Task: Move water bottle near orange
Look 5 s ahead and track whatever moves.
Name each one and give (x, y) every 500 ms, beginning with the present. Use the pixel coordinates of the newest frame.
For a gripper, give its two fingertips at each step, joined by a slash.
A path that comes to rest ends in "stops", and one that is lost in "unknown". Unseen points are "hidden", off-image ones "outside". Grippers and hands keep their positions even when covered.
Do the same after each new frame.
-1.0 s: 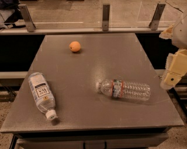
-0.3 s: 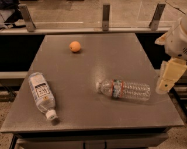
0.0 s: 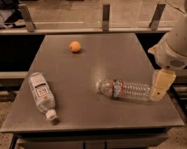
clear water bottle with red-edged label: (124, 90) (124, 90) (124, 90) (124, 88) (124, 86) (124, 84) (125, 81) (124, 68) (123, 54) (119, 49) (114, 47)
robot gripper: (154, 99)/(149, 51) (150, 105)/(145, 60) (149, 107)/(143, 63) (146, 100)/(142, 70) (144, 94)/(141, 77) (144, 91)/(142, 75) (144, 89)/(143, 73) (142, 76)/(142, 62) (141, 63)/(141, 51) (136, 60)/(137, 48) (130, 57)/(132, 46)

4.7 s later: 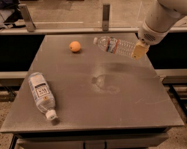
clear water bottle with red-edged label: (117, 47) (113, 47) (108, 47) (105, 45) (104, 46) (102, 47) (101, 47) (100, 48) (100, 48) (99, 50) (101, 49)
robot gripper: (134, 58)/(136, 47) (128, 57)/(130, 46) (122, 55)/(123, 46) (118, 54)/(120, 45) (117, 55)/(119, 45) (116, 55)/(117, 46) (114, 56)/(116, 46) (113, 56)/(115, 46) (114, 56)/(115, 46) (113, 58)/(115, 46) (109, 65)/(115, 39)

